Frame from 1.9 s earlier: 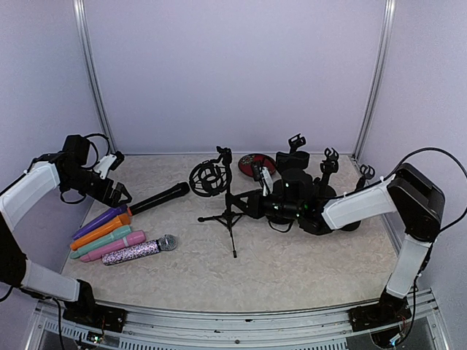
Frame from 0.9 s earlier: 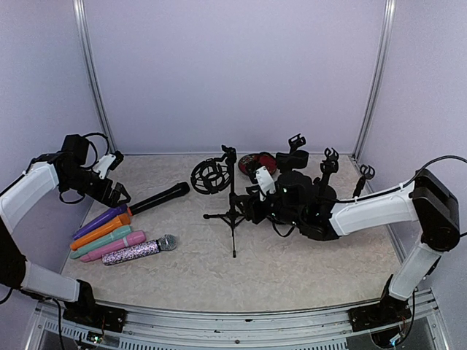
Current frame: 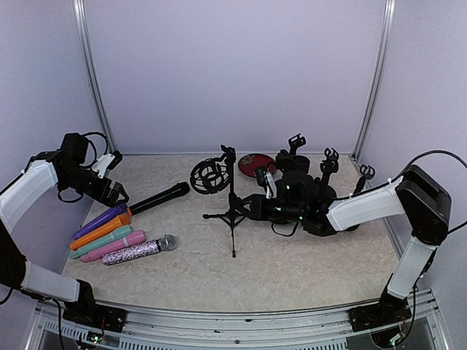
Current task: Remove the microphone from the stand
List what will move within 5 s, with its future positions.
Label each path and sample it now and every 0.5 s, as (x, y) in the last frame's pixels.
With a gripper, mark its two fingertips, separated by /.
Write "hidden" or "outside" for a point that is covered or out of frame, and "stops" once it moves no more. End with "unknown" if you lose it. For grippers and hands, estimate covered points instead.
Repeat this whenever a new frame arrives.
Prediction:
robot's right gripper: (234, 206)/(238, 206) (234, 205)/(238, 205) (230, 205)/(230, 205) (232, 204)/(232, 203) (231, 200)/(239, 195) (224, 202)/(242, 196) (228, 198)/(239, 199) (228, 201)/(235, 204) (234, 201)/(240, 204) (230, 201)/(235, 203) (229, 198)/(232, 199)

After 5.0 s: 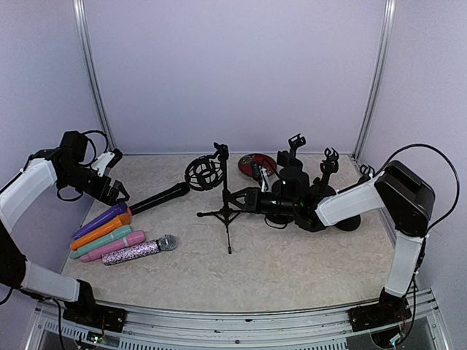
black tripod stand with shock mount: (215, 192) (214, 192) (211, 192) (212, 196) (213, 200) (214, 202) (214, 202) (214, 202) (213, 202) (214, 202) (213, 206)
robot's right gripper: (229, 198)/(232, 198) (227, 199)/(230, 199) (224, 202)/(229, 199) (223, 206)/(236, 194) (233, 200)/(248, 196) (230, 203)/(240, 204) (226, 198)/(232, 199) (227, 197)/(230, 198) (224, 199)/(228, 197) (223, 203)/(237, 193) (232, 193)/(249, 186)

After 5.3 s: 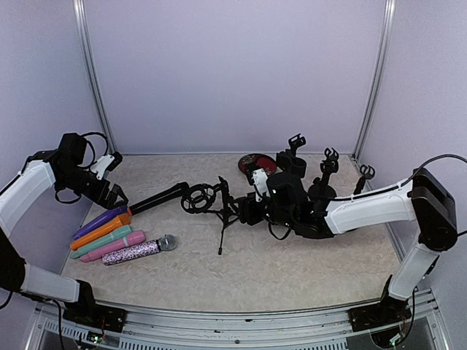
black tripod stand with shock mount: (213, 208) (213, 208) (213, 208) (213, 208) (213, 203) (214, 200) (215, 198) (216, 197) (218, 193) (221, 183) (223, 176)
robot's left gripper: (108, 192)/(127, 202) (108, 191)/(126, 202) (108, 193)/(126, 204) (107, 194)/(125, 206) (106, 195)/(124, 208) (105, 196)/(123, 209) (105, 196)/(123, 209) (105, 196)/(124, 208) (105, 197)/(123, 210) (105, 199)/(124, 212) (108, 188)/(128, 199)
robot's right gripper: (231, 204)/(248, 197) (222, 230)/(236, 225) (216, 235)/(231, 230) (223, 239)/(226, 238) (239, 214)/(239, 214) (238, 204)/(246, 201) (225, 224)/(239, 219) (225, 225)/(231, 223) (233, 219)/(233, 219) (233, 200)/(237, 199) (234, 199)/(261, 190)

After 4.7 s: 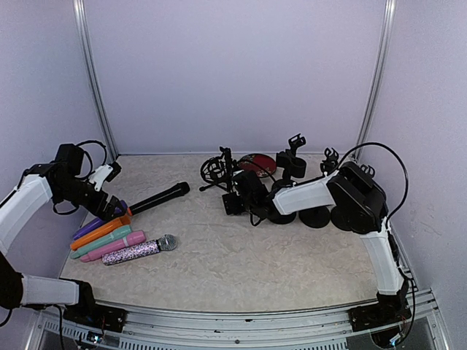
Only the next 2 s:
robot's left gripper: (106, 199)/(124, 212) (112, 200)/(133, 210) (111, 199)/(133, 204) (112, 190)/(136, 195) (108, 190)/(132, 194)
robot's right gripper: (226, 201)/(248, 194) (250, 195)/(279, 186) (329, 201)/(360, 197) (363, 194)/(392, 198) (354, 195)/(381, 195)

